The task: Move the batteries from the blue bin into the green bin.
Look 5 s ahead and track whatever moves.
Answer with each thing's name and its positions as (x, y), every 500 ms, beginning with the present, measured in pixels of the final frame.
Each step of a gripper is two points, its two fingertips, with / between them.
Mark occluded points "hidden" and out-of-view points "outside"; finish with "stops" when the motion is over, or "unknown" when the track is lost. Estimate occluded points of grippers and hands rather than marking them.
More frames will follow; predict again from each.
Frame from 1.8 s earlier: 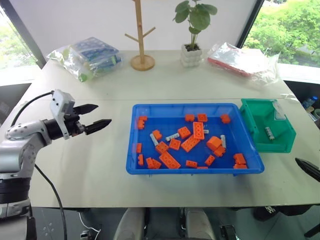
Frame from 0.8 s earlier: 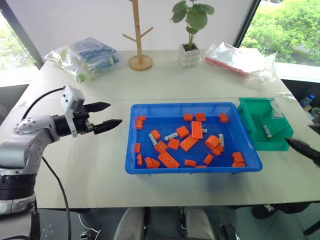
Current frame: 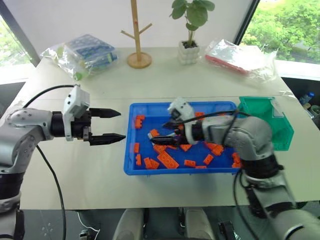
gray battery: (151, 139) (149, 139) (146, 139) (138, 142) (138, 142) (139, 142) (204, 101) (248, 117) hidden hidden hidden
left gripper: (122, 115)/(126, 136) (121, 115)/(126, 137) (118, 118)/(123, 142) (118, 116)/(122, 139) (118, 111)/(123, 134) (119, 109)/(123, 132) (127, 115)/(130, 139) (132, 116)/(134, 140) stops
right gripper: (150, 140)/(162, 125) (145, 145)/(158, 135) (138, 143)/(153, 135) (133, 145)/(148, 134) (130, 147)/(141, 135) (136, 144)/(140, 139) (202, 103)/(205, 100) (247, 113)/(250, 112) (230, 123)/(233, 117) (201, 130)/(202, 116) (171, 136)/(172, 115)

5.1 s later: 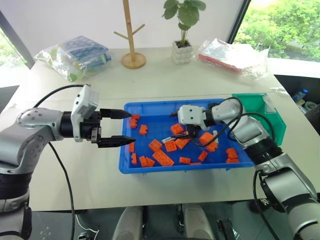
gray battery: (169, 140) (169, 140) (169, 140) (170, 141) (171, 115) (219, 125) (260, 135) hidden hidden hidden hidden
long orange building brick: (190, 127) hidden hidden (191, 128) (193, 129) (193, 129) (192, 129) (191, 128) (191, 128) (189, 125) (179, 118)
left gripper: (132, 116)/(136, 140) (131, 113)/(135, 136) (132, 110)/(136, 134) (132, 108)/(137, 133) (136, 110)/(141, 134) (139, 109)/(143, 132) (141, 109)/(144, 132) (141, 110)/(143, 134) (141, 110)/(144, 134) (139, 109)/(144, 132) (139, 106)/(144, 130)
right gripper: (170, 136)/(169, 115) (173, 142)/(169, 121) (173, 149)/(164, 129) (171, 147)/(165, 137) (170, 118)/(169, 114) (219, 116)/(221, 113) (252, 109)/(257, 107) (198, 122)/(213, 118) (182, 132)/(198, 126) (185, 132)/(195, 126) (185, 126)/(193, 117)

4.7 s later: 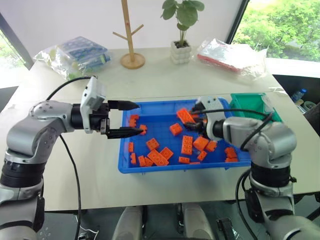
gray battery: (194, 127) (194, 127) (194, 127) (193, 128) (195, 126) (223, 110) (255, 127) (256, 127) (256, 128) (257, 128) hidden
gray battery: hidden hidden hidden (215, 137) (216, 137) (217, 137) (217, 137) (216, 137) (216, 137) (215, 134) (236, 117)
long orange building brick: (186, 118) (175, 119) (163, 120) (154, 121) (154, 121) (155, 121) stops
left gripper: (139, 106)/(144, 130) (139, 106)/(144, 130) (139, 105)/(144, 129) (139, 104)/(143, 129) (139, 104)/(143, 129) (142, 102)/(145, 126) stops
right gripper: (183, 125)/(193, 119) (186, 128)/(194, 117) (190, 131)/(195, 115) (193, 133)/(196, 116) (198, 129)/(199, 124) (225, 111)/(228, 107) (256, 113)/(263, 112) (239, 123)/(246, 120) (221, 132)/(230, 129) (208, 137)/(217, 133) (233, 119)/(238, 116)

